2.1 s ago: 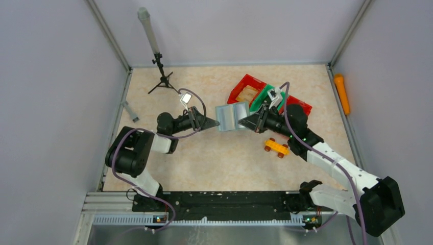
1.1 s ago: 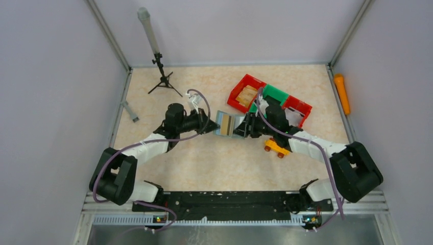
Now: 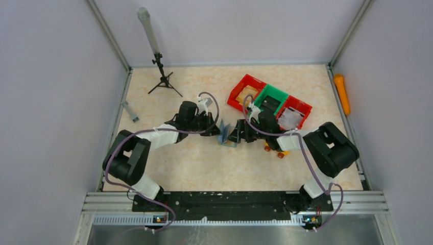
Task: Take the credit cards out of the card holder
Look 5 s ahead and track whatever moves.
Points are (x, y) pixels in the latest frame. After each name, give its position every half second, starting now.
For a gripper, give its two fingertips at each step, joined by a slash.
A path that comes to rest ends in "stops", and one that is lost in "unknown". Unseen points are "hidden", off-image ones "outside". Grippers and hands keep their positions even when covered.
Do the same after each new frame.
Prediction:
light blue card holder: (227, 134) (227, 133) (226, 131) (226, 132) (226, 133) (225, 134) (225, 131) (226, 124) (226, 119) stops
black credit card: hidden hidden (229, 133) (231, 134) (232, 135) (231, 135) (232, 132) (233, 125) (234, 119) stops
robot's left gripper: (222, 133)/(222, 133) (220, 130)/(220, 130) (218, 129)/(218, 129) (216, 130)/(216, 130) (214, 133)/(220, 131) (221, 137)/(225, 135) (223, 136)/(224, 136) (224, 126)/(224, 126) stops
robot's right gripper: (227, 139)/(238, 137) (232, 138)/(239, 137) (237, 133)/(245, 133) (235, 132)/(246, 132) (243, 134)/(243, 134) (240, 134)/(240, 134) (238, 133)/(248, 132) (235, 132)/(247, 130) (242, 128)/(246, 126) (241, 128)/(250, 124) (238, 133)/(246, 130)

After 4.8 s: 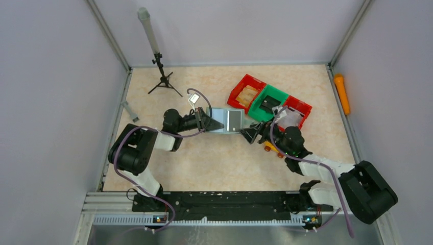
robot's left gripper: (224, 125)/(224, 125) (224, 125)/(224, 125) (225, 126)/(225, 126) (225, 126)/(225, 126) (225, 128)/(225, 128) (226, 128)/(226, 128) (226, 128)/(226, 128) (226, 127)/(226, 127) (227, 128)/(227, 129) (227, 128)/(227, 129) (215, 124)/(219, 124)
robot's right gripper: (240, 129)/(250, 126) (239, 131)/(244, 129) (243, 128)/(244, 127) (240, 132)/(241, 131) (239, 132)/(241, 130) (240, 131)/(241, 130) (240, 131)/(240, 131) (239, 131)/(239, 131) (239, 131)/(241, 129) stops

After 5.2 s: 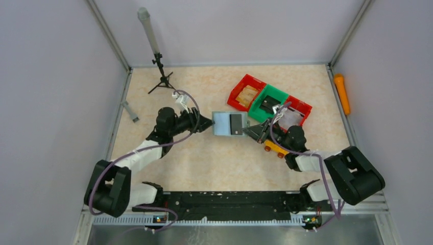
black credit card: (236, 125) (234, 127) (233, 128) (233, 127) (232, 126) (232, 126) (232, 126) (232, 127) (231, 126) (229, 124) (219, 118)
robot's left gripper: (209, 121)/(215, 122) (221, 129)/(225, 130) (227, 129)/(228, 131) (228, 130)/(228, 130) (226, 127)/(226, 127) (226, 126)/(226, 126) (227, 128)/(228, 128) (229, 128)/(229, 129) (227, 127)/(227, 127) (225, 126)/(225, 126) (216, 121)/(216, 121)

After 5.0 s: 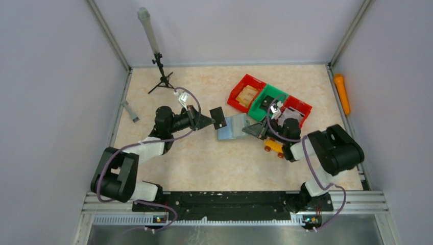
light blue card holder: (232, 127) (221, 141) stops
black credit card: (218, 118) (216, 118) (225, 125) (233, 130) (234, 130) (240, 120) (259, 111) (267, 106) stops
robot's left gripper: (215, 120)/(215, 120) (213, 121)/(213, 121) (221, 127)/(221, 127) (229, 133)/(229, 133) (229, 133)/(230, 133) (220, 127)/(227, 130) (213, 122)/(221, 125) (211, 123)/(220, 125) (209, 124)/(218, 126) stops
robot's right gripper: (243, 129)/(243, 129) (235, 135)/(237, 136) (240, 131)/(247, 128) (240, 130)/(242, 126) (238, 134)/(238, 134) (245, 120)/(245, 120) (261, 109)/(261, 109) (266, 102)/(266, 102) (269, 106)/(269, 106) (269, 107)/(269, 107) (269, 102)/(271, 100)

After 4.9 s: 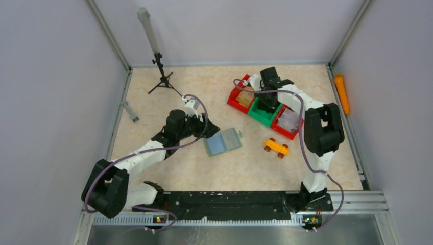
light blue card holder: (223, 141) (223, 141) (223, 141) (223, 141) (223, 141) (225, 140) (226, 134) (226, 129) stops
robot's left gripper: (210, 127)/(220, 128) (212, 127)/(220, 129) (197, 125)/(212, 126) (192, 143)/(208, 141) (200, 148)/(213, 144) (209, 145)/(218, 142) (214, 126)/(214, 126) (215, 127)/(215, 127) (214, 129)/(214, 129) (214, 129)/(214, 129) (215, 130)/(220, 130)
robot's right gripper: (269, 104)/(270, 102) (270, 100)/(272, 98) (238, 105)/(252, 96) (237, 130)/(249, 126) (233, 131)/(244, 127) (238, 135)/(238, 135) (236, 128)/(236, 128) (238, 129)/(252, 126) (240, 130)/(251, 128) (243, 127)/(243, 127) (239, 125)/(239, 125)

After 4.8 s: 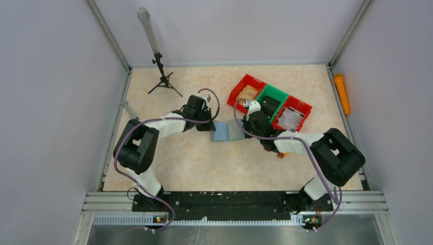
light blue card holder: (227, 131) (224, 131) (222, 131) (222, 131) (222, 131) (222, 131) (224, 132) (224, 134) (225, 129) (223, 123) (222, 120)
robot's left gripper: (215, 129)/(216, 129) (218, 132)/(228, 131) (219, 132)/(232, 130) (219, 132)/(231, 130) (219, 131)/(231, 129) (220, 131)/(226, 130) (219, 132)/(223, 131) (222, 134)/(222, 134) (222, 128)/(223, 128) (219, 122)/(219, 122) (220, 120)/(220, 120)
robot's right gripper: (242, 128)/(242, 128) (235, 126)/(235, 126) (233, 127)/(233, 127) (235, 129)/(235, 129) (234, 129)/(234, 129) (233, 128)/(233, 128) (237, 129)/(242, 127) (234, 132)/(242, 130) (232, 131)/(244, 129) (234, 127)/(245, 123) (233, 126)/(237, 124)

